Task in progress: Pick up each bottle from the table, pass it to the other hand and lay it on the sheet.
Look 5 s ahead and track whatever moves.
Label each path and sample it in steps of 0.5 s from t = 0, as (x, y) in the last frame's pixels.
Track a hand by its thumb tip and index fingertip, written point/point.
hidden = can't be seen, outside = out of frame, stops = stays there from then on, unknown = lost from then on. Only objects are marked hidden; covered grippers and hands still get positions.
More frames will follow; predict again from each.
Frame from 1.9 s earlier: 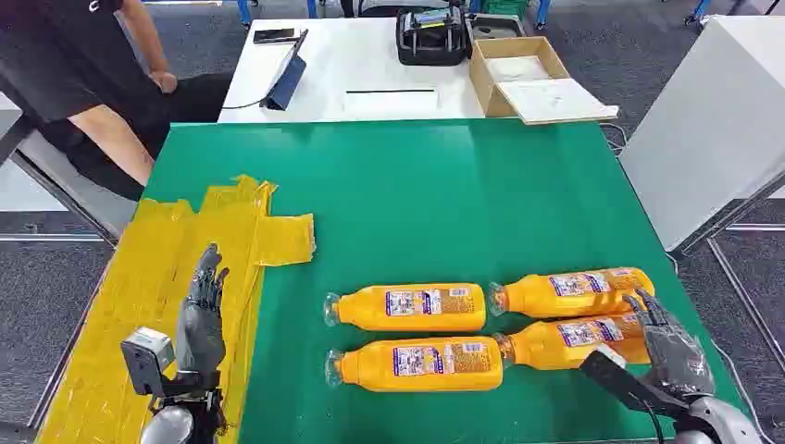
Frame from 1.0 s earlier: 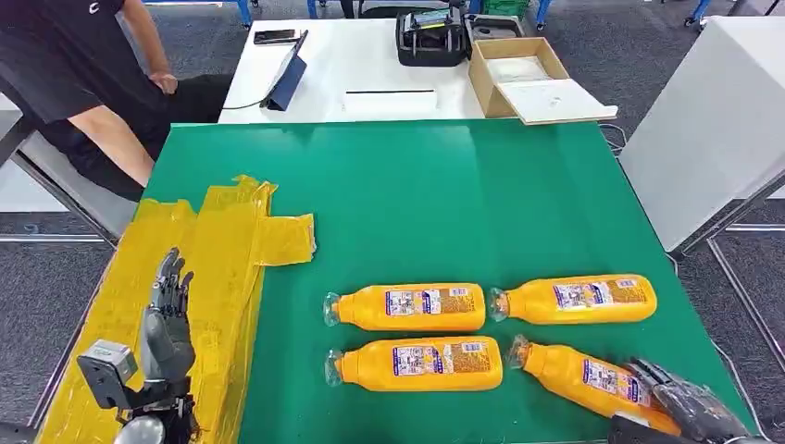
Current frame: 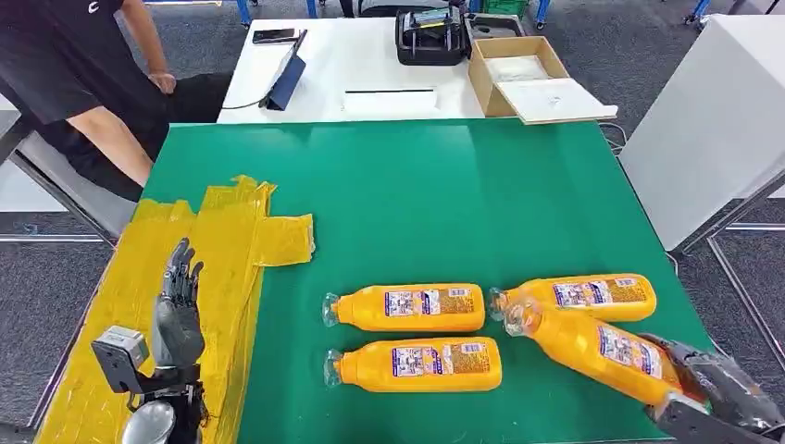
orange detergent bottle: (601, 352) (628, 344) (604, 294) (481, 178) (365, 116) (291, 146) (253, 214) (230, 265) (231, 285) (233, 285) (238, 288)
left robot hand: (164, 302)/(185, 239) (165, 299)/(185, 238) (202, 296)/(201, 230) (264, 288)/(231, 212) (292, 278)/(250, 196) (297, 274)/(258, 190) (292, 282)/(256, 201) (279, 293)/(248, 213) (261, 305)/(234, 224) (263, 302)/(237, 224) (269, 305)/(243, 245)
right robot hand: (657, 412)/(640, 336) (657, 401)/(654, 318) (616, 348)/(628, 268) (501, 247)/(519, 174) (401, 197)/(413, 124) (341, 221)/(344, 146) (310, 279)/(306, 210) (293, 322)/(281, 255) (296, 339)/(286, 272) (298, 341)/(290, 274) (300, 342)/(293, 275)
human hand (as seen in the image) on the left: outside outside outside outside outside (188, 71)/(205, 79) (187, 94)/(202, 104) (186, 108)/(200, 119) outside outside outside
human hand (as seen in the image) on the right: (157, 82)/(168, 93) (156, 82)/(167, 92) (156, 82)/(167, 93) (153, 83)/(165, 93) (154, 83)/(164, 92) (159, 81)/(169, 91) (159, 80)/(169, 90) (160, 82)/(171, 92) (164, 88)/(177, 107) stops

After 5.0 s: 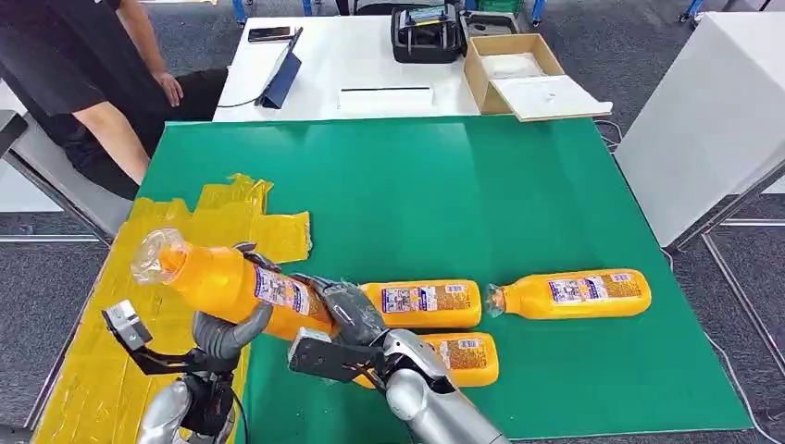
orange detergent bottle: (238, 288) (234, 284) (210, 270) (171, 259) (200, 262) (229, 266) (249, 267) (246, 269) (233, 270) (199, 229) (145, 124)
left robot hand: (269, 305)/(243, 245) (266, 302)/(232, 247) (247, 285)/(195, 246) (204, 274)/(181, 226) (226, 280)/(215, 233) (247, 286)/(248, 240) (249, 284)/(253, 237) (180, 268)/(163, 219) (140, 264)/(114, 207) (125, 267)/(97, 197) (115, 266)/(89, 187)
right robot hand: (300, 342)/(293, 275) (310, 338)/(308, 266) (369, 318)/(390, 233) (448, 310)/(455, 231) (445, 302)/(449, 224) (442, 293)/(444, 216) (467, 300)/(475, 218) (574, 369)/(573, 277) (653, 394)/(647, 297) (685, 383)/(678, 291) (673, 359)/(667, 285)
human hand (as seen in the image) on the left: outside outside outside outside outside outside outside (98, 228)/(94, 255) (142, 238)/(137, 259) (180, 217)/(181, 233) (167, 139)/(184, 159)
human hand (as seen in the image) on the right: (162, 88)/(175, 107) (162, 88)/(176, 106) (176, 84)/(189, 97) (223, 76)/(235, 67) stops

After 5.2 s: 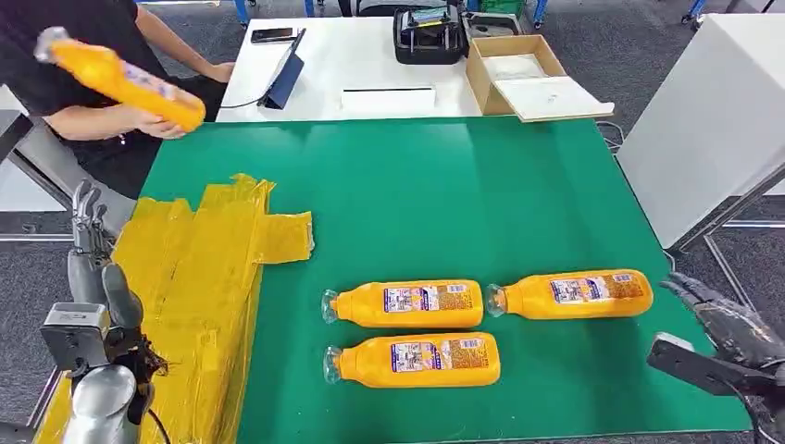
orange detergent bottle: (124, 82) (255, 90) stops
orange detergent bottle: (575, 298) (575, 298) (575, 298) (575, 298) (575, 298) (575, 298) (576, 303) (580, 323) (587, 320) (636, 293) (685, 267)
left robot hand: (112, 266)/(86, 183) (92, 269)/(68, 184) (87, 274)/(67, 189) (83, 275)/(64, 189) (77, 276)/(56, 192) (67, 276)/(47, 191) (57, 280)/(36, 194) (56, 279)/(35, 196) (62, 279)/(38, 196) (86, 281)/(53, 202) (110, 284)/(67, 208)
right robot hand: (669, 350)/(662, 283) (642, 354)/(630, 290) (649, 348)/(641, 282) (635, 341)/(624, 277) (605, 326)/(596, 265) (603, 320)/(596, 261) (609, 329)/(600, 277) (610, 352)/(605, 301) (607, 353)/(605, 307) outside outside
human hand (as seen in the image) on the left: (162, 108)/(185, 130) (240, 106)/(250, 120) (196, 80)/(205, 88) outside outside outside outside outside outside outside outside

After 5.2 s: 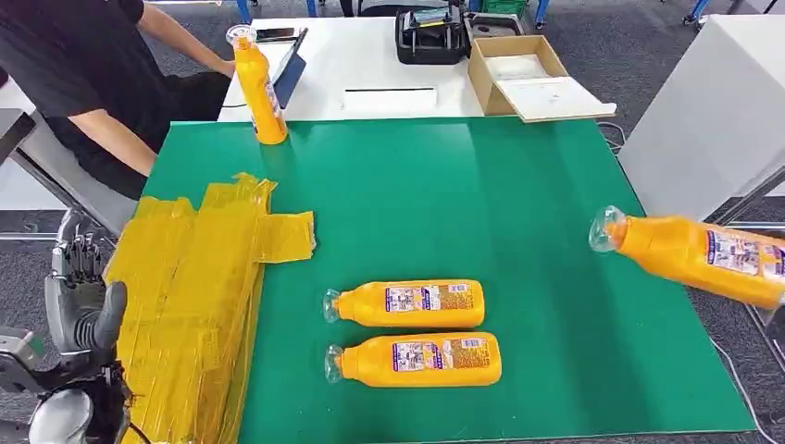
orange detergent bottle: (704, 256) (588, 232) (471, 207) (413, 164) (395, 164) (354, 177) (317, 203) (290, 230) (290, 230) (291, 243) (287, 258)
left robot hand: (119, 285)/(72, 211) (189, 301)/(166, 210) (259, 318)/(260, 209) (282, 294)/(300, 188) (291, 286)/(313, 183) (298, 276)/(304, 177) (292, 264)/(273, 179) (281, 252)/(235, 184) (288, 257)/(252, 185) (309, 290)/(316, 202) (307, 294)/(314, 228)
right robot hand: outside outside (500, 255)/(507, 196) (424, 240)/(451, 174) (404, 240)/(439, 173) (362, 260)/(399, 191) (330, 286)/(364, 217) (309, 311)/(338, 240) (307, 311)/(337, 239) (308, 320)/(336, 247) (307, 331)/(336, 260)

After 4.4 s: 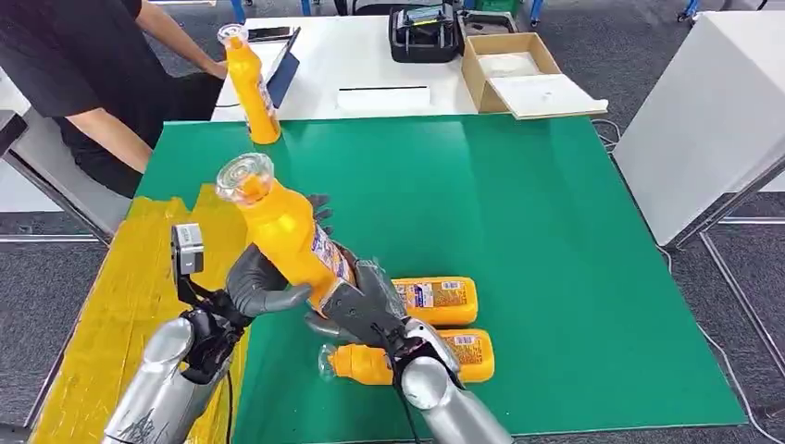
orange detergent bottle: (292, 240) (288, 255) (283, 257) (275, 265) (237, 250) (167, 207) (164, 211) (217, 254) (233, 271) (225, 265) (220, 260)
left robot hand: (309, 289)/(316, 196) (307, 294)/(314, 223) (300, 293)/(305, 226) (285, 293)/(295, 231) (254, 270)/(249, 218) (204, 224)/(162, 183) (195, 236)/(162, 178) (236, 278)/(228, 225) (249, 293)/(248, 242) (251, 273)/(236, 227) (214, 237)/(191, 214)
right robot hand: (308, 318)/(336, 244) (307, 329)/(336, 257) (304, 331)/(334, 259) (329, 302)/(355, 223) (366, 272)/(376, 194) (400, 256)/(383, 189) (397, 253)/(376, 187) (388, 245)/(362, 180) (376, 242)/(347, 177) (364, 246)/(343, 179) (355, 318)/(357, 229)
human hand (as seen in the image) on the left: outside outside outside outside outside outside outside outside outside (92, 233)/(94, 245) (125, 227)/(111, 250)

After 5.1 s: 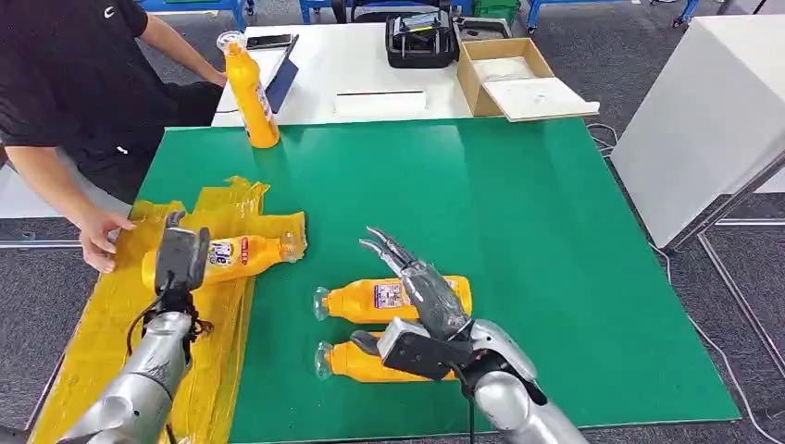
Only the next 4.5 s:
orange detergent bottle: (220, 259) (217, 267) (123, 240) (149, 164) (179, 105) (229, 116) (239, 118) stops
orange detergent bottle: (408, 358) (408, 358) (408, 358) (411, 354) (414, 351) (419, 352) (420, 351) (426, 353) (440, 357) (455, 360)
left robot hand: (205, 229)/(180, 212) (88, 287)/(101, 249) (63, 292)/(81, 240) (90, 278)/(108, 229) (112, 267)/(130, 220) (115, 269)/(135, 223) (126, 265)/(147, 219) (138, 258)/(158, 212) (140, 256)/(162, 210) (131, 262)/(156, 216)
right robot hand: (353, 336)/(361, 242) (428, 419)/(411, 331) (439, 427)/(430, 350) (434, 415)/(432, 341) (430, 405)/(434, 334) (435, 403)/(437, 335) (433, 395)/(441, 335) (434, 393)/(449, 335) (444, 396)/(466, 330) (461, 394)/(490, 318)
human hand (as seen in the image) on the left: (134, 226)/(115, 251) (175, 247)/(153, 298) (93, 213)/(63, 255) (150, 166)/(150, 198) (202, 130)/(225, 155) (230, 141)/(247, 168) (229, 115)/(242, 133) (225, 93)/(237, 104) (227, 92)/(239, 102) outside

